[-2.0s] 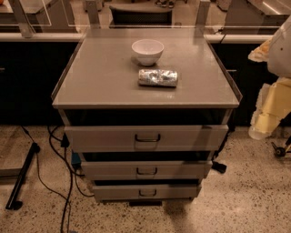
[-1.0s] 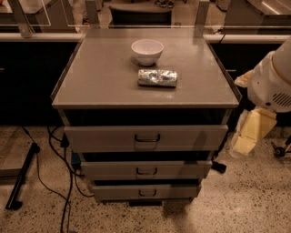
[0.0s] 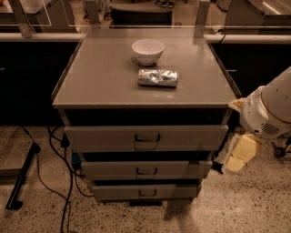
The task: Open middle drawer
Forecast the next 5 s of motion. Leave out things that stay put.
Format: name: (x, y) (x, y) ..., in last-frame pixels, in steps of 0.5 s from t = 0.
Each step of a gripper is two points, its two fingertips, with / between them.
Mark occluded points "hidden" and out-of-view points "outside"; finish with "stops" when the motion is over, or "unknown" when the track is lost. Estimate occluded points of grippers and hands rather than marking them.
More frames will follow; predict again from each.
robot gripper: (229, 105)/(227, 172) (225, 110)/(223, 179) (217, 121)/(214, 185) (209, 133)/(204, 191) (203, 147)/(196, 200) (203, 150)/(199, 203) (202, 159)/(200, 211) (200, 165)/(198, 216) (196, 170)/(196, 220) (195, 170)/(195, 220) (191, 167)/(191, 217)

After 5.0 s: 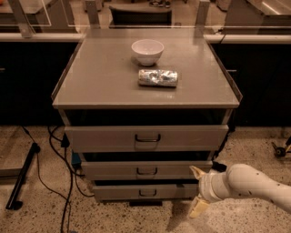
robot gripper: (191, 167)/(191, 217) (184, 164)/(186, 213) (181, 163)/(181, 211) (178, 160)/(179, 205) (177, 157)/(178, 200) (176, 153)/(176, 196) (176, 152)/(176, 193) (175, 152)/(175, 193) (176, 153)/(177, 194) (177, 157)/(179, 199) (178, 162)/(183, 205)

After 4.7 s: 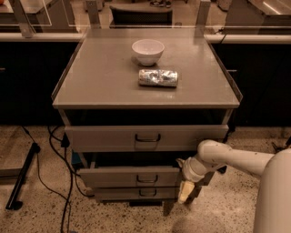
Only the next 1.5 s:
grey drawer with black handle: (147, 172) (147, 174) (147, 179) (147, 183)
robot gripper: (177, 160)/(181, 202) (178, 163)/(184, 207) (181, 173)/(190, 216) (183, 181)/(195, 223)

